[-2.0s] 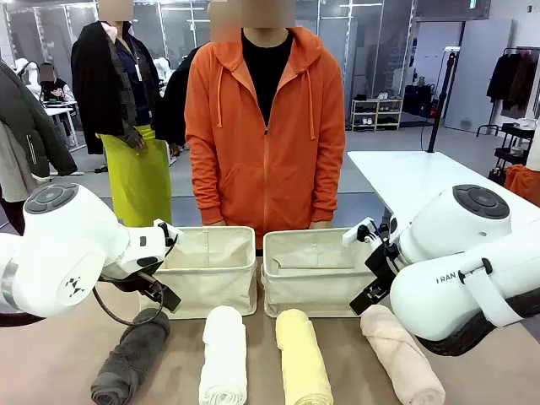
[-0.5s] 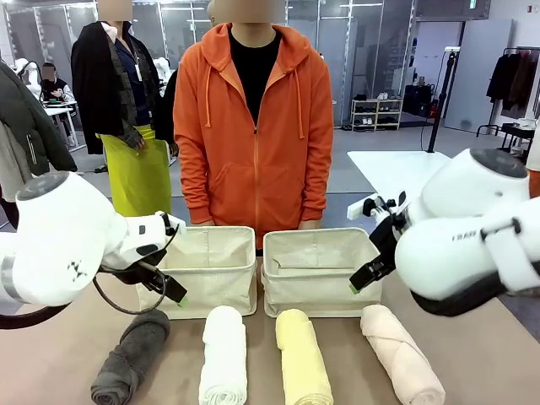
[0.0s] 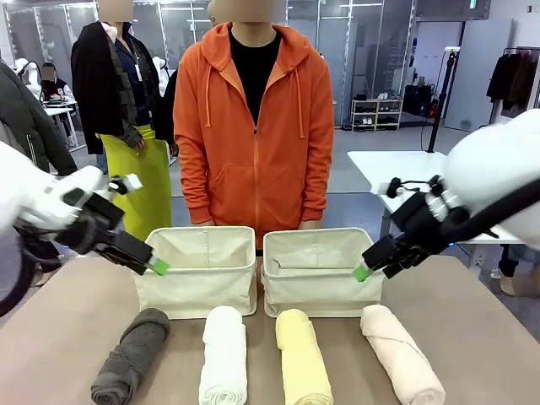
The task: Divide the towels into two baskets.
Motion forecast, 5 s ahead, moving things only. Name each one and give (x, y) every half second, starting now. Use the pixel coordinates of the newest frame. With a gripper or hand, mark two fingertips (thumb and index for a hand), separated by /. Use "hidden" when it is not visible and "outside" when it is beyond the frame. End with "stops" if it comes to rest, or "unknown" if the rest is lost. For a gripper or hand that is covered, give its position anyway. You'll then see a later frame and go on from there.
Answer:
human hand on the left: (214, 240)/(208, 251) (214, 240)/(208, 251) (215, 241)/(209, 252) (217, 241)/(211, 252) (221, 240)/(215, 251) (228, 237)/(221, 249) (234, 235)/(227, 247) (238, 234)/(231, 246) (222, 234)/(216, 246) (214, 235)/(207, 247) (211, 236)/(205, 248)
human hand on the right: (299, 240)/(305, 251) (299, 240)/(305, 251) (300, 240)/(305, 251) (301, 240)/(307, 251) (307, 233)/(315, 246) (316, 222)/(325, 238) (323, 213)/(334, 232) (322, 213)/(333, 232) (315, 213)/(327, 234) (310, 217)/(323, 237) (307, 220)/(321, 240)
robot's left gripper: (167, 272)/(148, 270) (97, 238)/(98, 259) outside outside outside stops
robot's right gripper: (385, 275)/(357, 277) (416, 257)/(409, 228) outside outside outside outside outside outside (503, 264)/(485, 235) (460, 290)/(432, 271) (424, 315)/(391, 308)

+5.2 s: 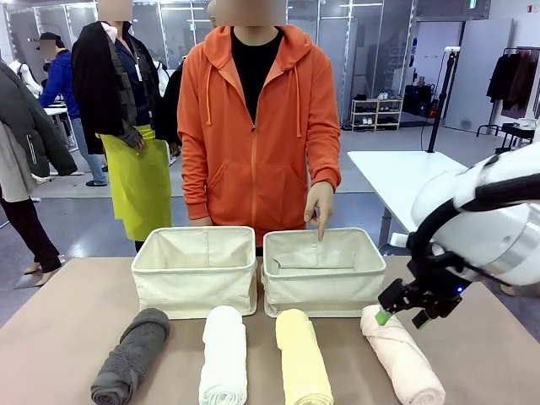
rolled pale pink towel: (402, 356) (403, 357) (403, 359) (403, 358) (412, 343) (423, 322) (411, 320) (399, 300) (363, 254) (338, 237) (331, 245)
robot's right gripper: (415, 326)/(381, 321) (410, 343)/(374, 344) (403, 357)/(370, 359) (392, 363)/(376, 364) (392, 339)/(381, 343) (398, 326)/(395, 337) (385, 328)/(386, 341) (384, 322)/(386, 335) (340, 257)/(343, 267) (323, 241)/(325, 249) (311, 245)/(313, 253)

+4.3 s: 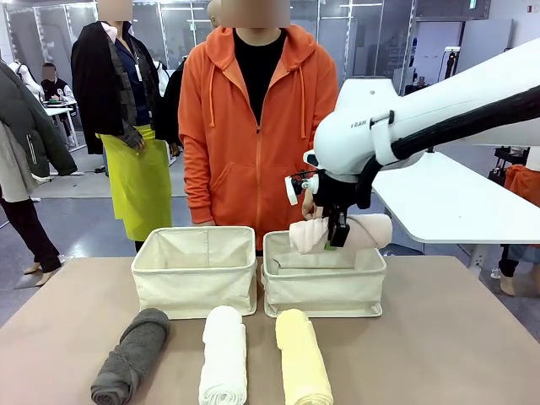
rolled pale pink towel: (341, 234) (334, 242) (326, 250) (319, 258) (314, 273) stops
human hand on the right: (305, 219)/(316, 241) outside outside outside outside outside outside outside (304, 245)/(309, 256) (306, 246)/(312, 256) (311, 245)/(317, 256)
robot's right gripper: (327, 243)/(329, 251) (315, 242)/(317, 250) (310, 248)/(312, 261) (310, 246)/(313, 264) (310, 242)/(314, 265) (309, 242)/(314, 265) (310, 242)/(314, 265) (310, 236)/(313, 257) (348, 215)/(345, 227) (420, 227)/(420, 224) (502, 244)/(509, 230)

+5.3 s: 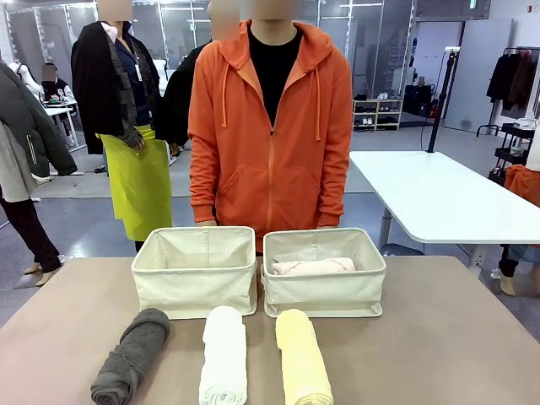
human hand on the left: (217, 240)/(210, 251) (196, 210)/(192, 217) (199, 208)/(190, 229) (196, 211)/(188, 233) (192, 215)/(186, 238) (190, 218)/(187, 241) (192, 220)/(190, 243) (192, 221)/(190, 246) (192, 222)/(189, 247) stops
human hand on the right: (316, 244)/(321, 255) (335, 245)/(340, 256) (336, 239)/(342, 251) (324, 240)/(330, 252) (306, 242)/(312, 253) (293, 243)/(299, 254) (301, 242)/(307, 253) outside outside outside outside
robot's left gripper: outside outside outside outside outside (58, 263)/(34, 279) (102, 304)/(71, 309) (129, 331)/(94, 334) (152, 339)/(115, 343) (157, 364)/(130, 366) (150, 367)/(139, 368)

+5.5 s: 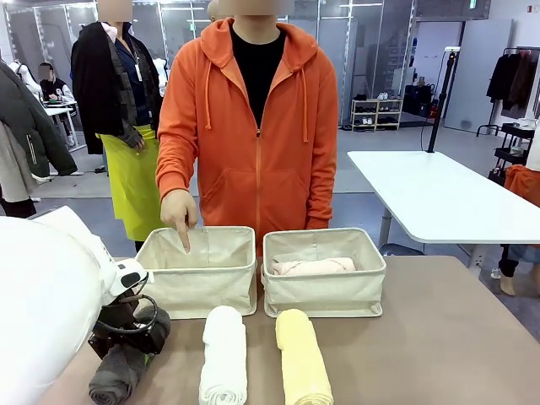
rolled dark gray towel: (129, 356) (141, 345) (149, 311) (153, 291) (166, 270) (181, 248) (186, 247) (190, 247) (201, 259) (209, 273) (208, 273)
human hand on the left: (192, 228)/(188, 252) (191, 227)/(187, 252) (191, 226)/(186, 251) (191, 226)/(185, 250) (191, 225)/(185, 249) (194, 218)/(188, 240) (199, 218)/(193, 236) (202, 229)/(195, 243) outside outside outside
robot's left gripper: (151, 367)/(138, 368) (166, 365)/(156, 362) (162, 329)/(157, 320) (171, 309)/(171, 299) (174, 293)/(176, 281) (187, 257)/(191, 245) (192, 259)/(194, 249) (193, 262)/(196, 239) (197, 262)/(201, 233) (197, 259)/(201, 228) (198, 260)/(201, 229)

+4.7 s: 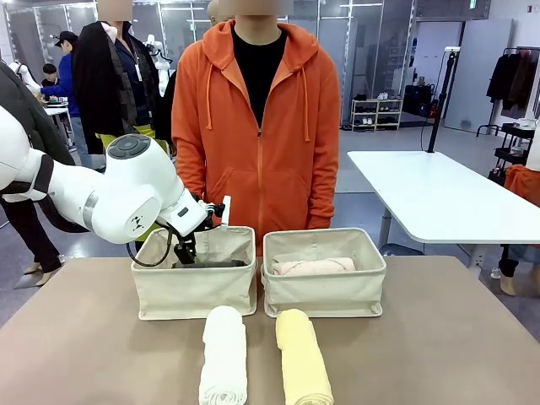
human hand on the right: outside outside outside outside outside outside outside outside (337, 241)/(343, 253) (329, 243)/(335, 254) (321, 244)/(327, 255)
robot's left gripper: (198, 260)/(201, 229) (198, 260)/(201, 229) (208, 260)/(207, 232) (177, 239)/(171, 229) (58, 237)/(66, 250) outside outside outside outside outside outside

